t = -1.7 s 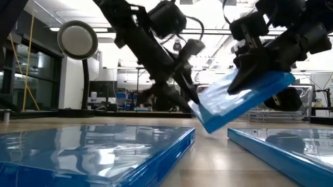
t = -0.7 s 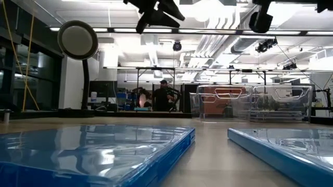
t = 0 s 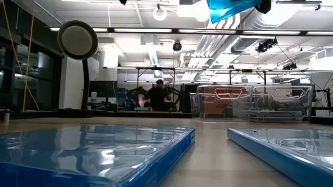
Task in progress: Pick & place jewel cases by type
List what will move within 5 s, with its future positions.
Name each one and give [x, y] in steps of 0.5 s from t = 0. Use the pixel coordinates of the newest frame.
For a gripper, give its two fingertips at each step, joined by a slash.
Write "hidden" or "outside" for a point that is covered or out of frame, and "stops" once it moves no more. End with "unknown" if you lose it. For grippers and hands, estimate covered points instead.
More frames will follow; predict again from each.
blue plastic disc case: [233, 2] [221, 28] [216, 61] [217, 84] [216, 97] [219, 104] [223, 116] stops
robot's right gripper: outside [221, 27]/[221, 27] [215, 62]/[215, 62] [212, 86]/[212, 86] [211, 95]/[211, 95] [208, 92]/[214, 97] [212, 72]/[220, 81] [221, 28]/[226, 40] outside/[235, 12] outside/[250, 9] outside/[257, 14]

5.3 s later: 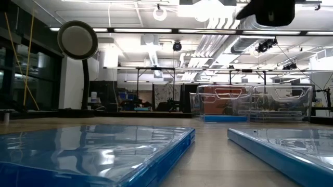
blue plastic disc case: [87, 154] [87, 154] [87, 154] [109, 156] [126, 157] [133, 158] [133, 158] [133, 158] [133, 158] [139, 158] [147, 160]
blue plastic disc case: [301, 151] [301, 151] [301, 151] [301, 151] [301, 151] [300, 151] [299, 153] [320, 140] [329, 131] stops
robot's left gripper: outside outside outside outside/[10, 114] [13, 120]/[25, 109] [12, 121]/[24, 111] [13, 121]/[24, 111] [13, 121]/[24, 111] [15, 120]/[25, 111] [22, 115]/[34, 102] [30, 105]/[43, 85]
robot's right gripper: outside/[239, 15] [190, 33]/[210, 64] [190, 52]/[215, 84] [207, 34]/[234, 73] [230, 50]/[258, 87] [227, 43]/[255, 82] [217, 96]/[253, 137] [323, 132]/outside [272, 65]/[299, 90] [216, 110]/[248, 140] [203, 116]/[234, 144]

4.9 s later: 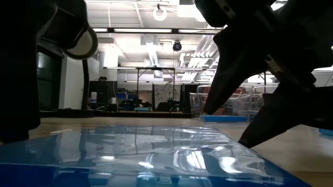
blue plastic disc case: [144, 159] [155, 161] [157, 161] [171, 155] [166, 135] [174, 79] [185, 29] hidden hidden [232, 8] [226, 36]
robot's left gripper: [27, 107]/[39, 90] [22, 137]/[37, 120] [46, 136]/[60, 121] [49, 136]/[62, 122] [72, 130]/[83, 118] [56, 112]/[59, 104] [21, 41]/[22, 33] [44, 30]/[46, 22] [98, 21]/[104, 15] [113, 15]/[120, 10] [114, 3]/outside
robot's right gripper: [205, 114]/[237, 144] [193, 114]/[223, 141] [194, 130]/[226, 157] [170, 120]/[200, 151] [150, 103]/[174, 134] [150, 98]/[154, 104] [163, 2]/[163, 2] outside outside outside [216, 37]/[216, 37]

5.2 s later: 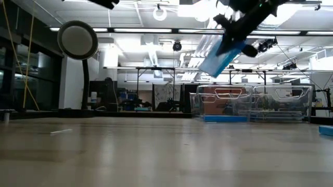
blue plastic disc case: [222, 55] [214, 76] [215, 80] [218, 88] [216, 97] [217, 99] [221, 110] [221, 113] stops
robot's left gripper: outside outside outside outside outside outside outside outside [215, 11]/outside [212, 10]/outside [213, 31]/[213, 19]
robot's right gripper: [216, 55]/[216, 55] [209, 76]/[209, 76] [210, 81]/[210, 81] [210, 81]/[213, 83] [207, 78]/[213, 83] [206, 77]/[213, 83] [210, 51]/[215, 58] [252, 33]/[258, 40] [287, 36]/[298, 43] outside outside

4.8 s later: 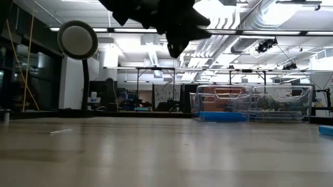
blue plastic disc case: [329, 131] [329, 131] [328, 131] [301, 138] [263, 137] [255, 136] [255, 136] [275, 138] [267, 138] [262, 126] [241, 91]
robot's left gripper: [214, 14]/[213, 1] [219, 49]/[218, 37] [218, 52]/[218, 41] [188, 86]/[188, 76] [165, 101]/[167, 93] [172, 98]/[180, 87] [177, 105]/[190, 96] [189, 124]/[204, 113] [187, 124]/[200, 115] [181, 135]/[195, 127] [188, 131]/[201, 123]
robot's right gripper: outside outside outside outside [248, 95]/[250, 96] [292, 107]/[299, 111] [281, 103]/[299, 114] [273, 117]/[290, 125] [252, 129]/[269, 143] [247, 95]/[263, 116] [243, 60]/[256, 86]

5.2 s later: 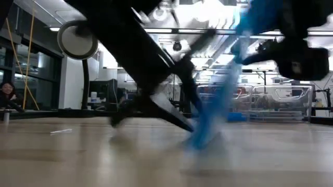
blue plastic disc case: [228, 73] [243, 83] [258, 93] [270, 101] hidden hidden hidden [213, 0] [215, 39] [215, 72] [213, 87]
robot's left gripper: [192, 128]/[205, 119] [204, 121]/[216, 112] [203, 121]/[214, 112] [194, 91]/[201, 85] [174, 4]/outside outside outside outside outside outside outside
robot's right gripper: [234, 40]/[245, 68] [231, 50]/[239, 69] [262, 92]/[268, 101] [258, 90]/[258, 90] [229, 19]/[229, 19] outside outside outside [213, 33]/[213, 33] [213, 67]/[213, 67] [210, 82]/[210, 82]

